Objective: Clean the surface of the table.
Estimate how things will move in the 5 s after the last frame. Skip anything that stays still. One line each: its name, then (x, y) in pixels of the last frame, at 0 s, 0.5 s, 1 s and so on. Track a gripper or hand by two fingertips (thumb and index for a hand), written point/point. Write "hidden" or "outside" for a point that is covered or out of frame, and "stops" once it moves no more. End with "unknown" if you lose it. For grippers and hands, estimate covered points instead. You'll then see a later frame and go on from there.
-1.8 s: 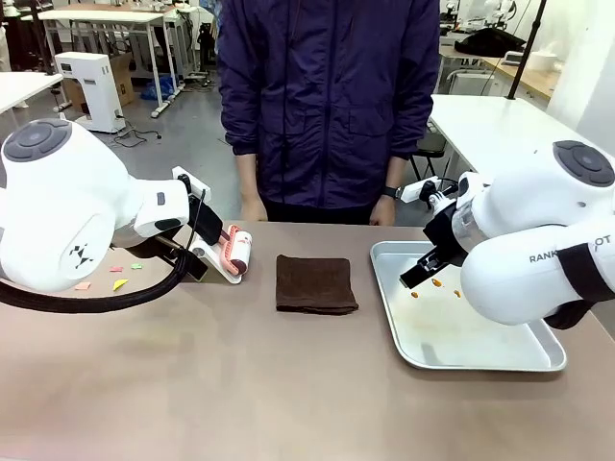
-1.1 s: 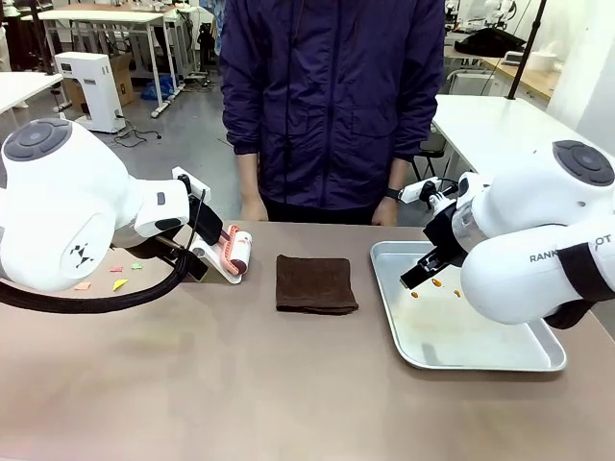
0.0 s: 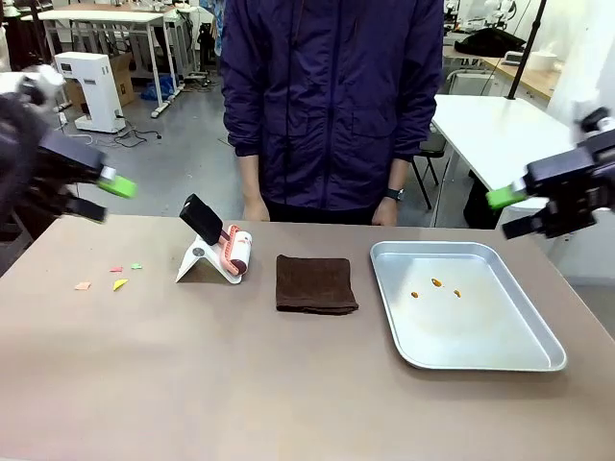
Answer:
robot's left gripper: (123, 193)/(101, 216) outside outside outside outside (103, 139)/(94, 178) (148, 178)/(129, 209) (182, 188)/(153, 217) (194, 195)/(161, 220) (196, 196)/(162, 222) (210, 198)/(179, 224)
robot's right gripper: (508, 230)/(497, 197) outside outside outside outside (509, 223)/(481, 204) (408, 242)/(369, 227) (375, 280)/(333, 267) (361, 280)/(320, 267) (360, 284)/(319, 271) (359, 273)/(320, 265)

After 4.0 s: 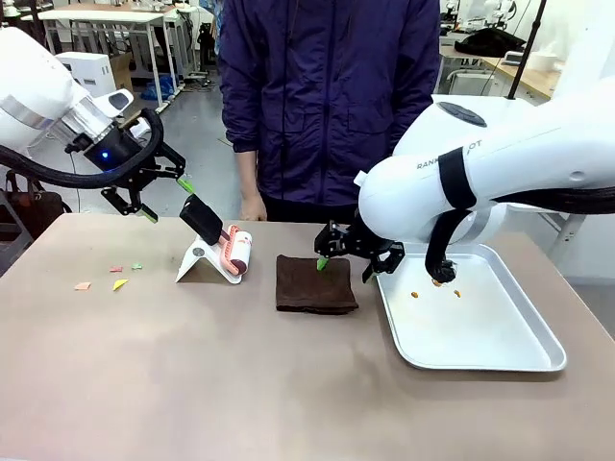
lint roller with black handle: (219, 236) (219, 236) (219, 236) (219, 236) (219, 236) (219, 236) (219, 236) (219, 236) (220, 234) (230, 221) (194, 214)
brown cloth: (315, 284) (315, 284) (315, 284) (315, 284) (315, 284) (315, 284) (314, 284) (312, 284) (311, 284) (314, 275) (340, 271)
robot's left gripper: (194, 195)/(161, 220) (196, 196)/(162, 222) (210, 198)/(179, 224) (218, 206)/(187, 231) (222, 207)/(191, 231) (221, 208)/(190, 231) (212, 217)/(206, 221) (210, 219)/(202, 224) (209, 219)/(202, 224) (219, 204)/(212, 210) (195, 182)/(191, 191)
robot's right gripper: (361, 280)/(320, 267) (360, 284)/(319, 271) (359, 273)/(320, 265) (349, 279)/(311, 272) (353, 286)/(315, 278) (347, 286)/(318, 281) (336, 285)/(326, 283) (331, 282)/(326, 281) (330, 282)/(326, 281) (323, 264)/(320, 262) (317, 213)/(314, 209)

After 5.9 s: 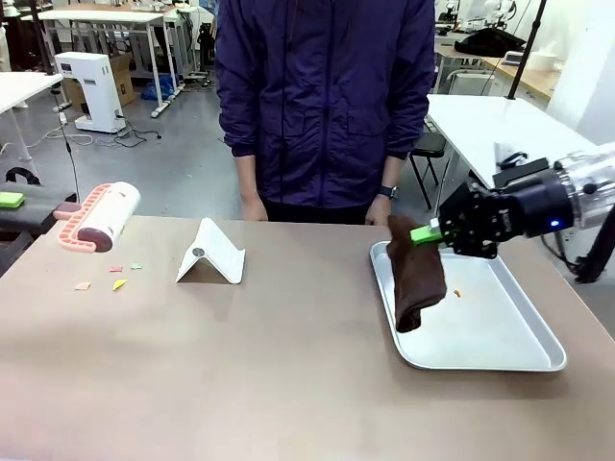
lint roller with black handle: (73, 214) (54, 221) (41, 255) (39, 277) stops
brown cloth: (416, 273) (512, 289) (578, 318) (581, 331) (582, 332) (582, 332) (582, 332) (580, 326) (574, 309) (564, 293) (538, 276)
hand on the right: (367, 228)/(375, 237) (366, 228)/(374, 237) (366, 228)/(374, 237) (366, 228)/(374, 237) (366, 228)/(374, 237) (367, 210)/(372, 217) (385, 201)/(401, 206) (402, 201)/(433, 206) (403, 201)/(436, 207) stops
robot's left gripper: (22, 203)/(27, 215) outside outside outside stops
robot's right gripper: (414, 243)/(413, 239) (516, 250)/(516, 246) (601, 292)/(603, 288) (608, 309)/(610, 305) (606, 309)/(608, 304) (606, 309)/(608, 304) (606, 309)/(608, 304) (606, 309)/(608, 304) (605, 309)/(606, 304) (579, 264)/(579, 260) (545, 247)/(542, 245)

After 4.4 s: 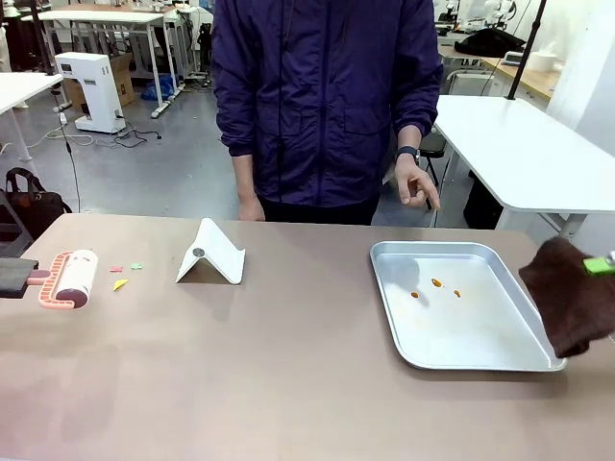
brown cloth: (569, 296) (543, 280) (514, 276) (488, 289) (472, 293) (452, 292) (439, 295) (435, 298) (455, 294) (476, 290) (458, 243)
hand on the left: (263, 225)/(255, 234) (263, 225)/(254, 234) (262, 225)/(253, 234) (259, 225)/(250, 234) (250, 225)/(242, 235) (238, 225)/(232, 238) (234, 230)/(228, 242) (232, 233)/(225, 245) (234, 227)/(227, 239) (249, 226)/(241, 238) (266, 226)/(257, 236)
hand on the right: (405, 202)/(438, 208) (405, 202)/(438, 208) (403, 202)/(437, 208) (399, 202)/(431, 210) (383, 210)/(406, 219) (360, 224)/(367, 230) (364, 227)/(371, 234) (367, 230)/(374, 239) (361, 228)/(368, 237) (364, 229)/(371, 239) (378, 230)/(386, 240)
robot's right gripper: (586, 276)/(586, 272) (550, 248)/(548, 245) (516, 259)/(512, 257) (476, 270)/(472, 268) (455, 284)/(452, 282) (429, 285)/(427, 283) (406, 293)/(404, 291) (417, 295)/(415, 294) (438, 289)/(435, 288) (467, 280)/(465, 277) (450, 221)/(451, 217)

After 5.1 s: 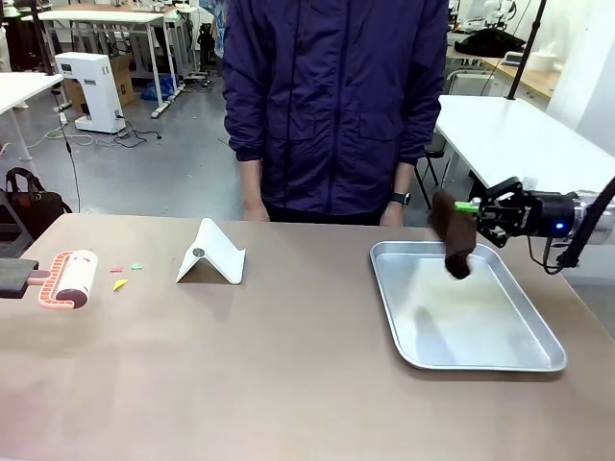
lint roller with black handle: (38, 279) (38, 279) (38, 279) (38, 279) (38, 279) (38, 279) (38, 279) (25, 268) (17, 265) (33, 278) (58, 273)
brown cloth: (455, 232) (487, 228) (526, 256) (529, 261) stops
robot's left gripper: outside outside outside outside outside outside outside outside outside outside (22, 264)/(16, 274)
robot's right gripper: (453, 213)/(454, 209) (498, 204)/(499, 199) (537, 235)/(538, 229) stops

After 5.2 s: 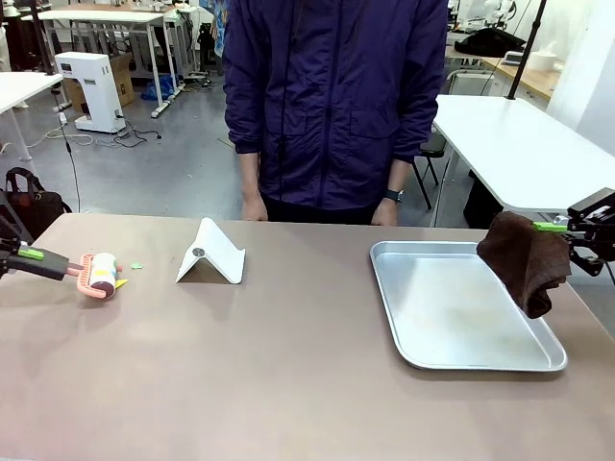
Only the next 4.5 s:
lint roller with black handle: (69, 270) (102, 266) (96, 262) (90, 257) (69, 246) (6, 257) (2, 272) (3, 268) (4, 265) (37, 263)
yellow paper scrap: (119, 284) hidden hidden hidden (130, 276) stops
robot's left gripper: (37, 260)/(32, 270) (81, 255)/(74, 264) (99, 252)/(93, 260) (95, 250)/(89, 258) (40, 236)/(38, 246) outside outside outside outside (6, 252)/(6, 261)

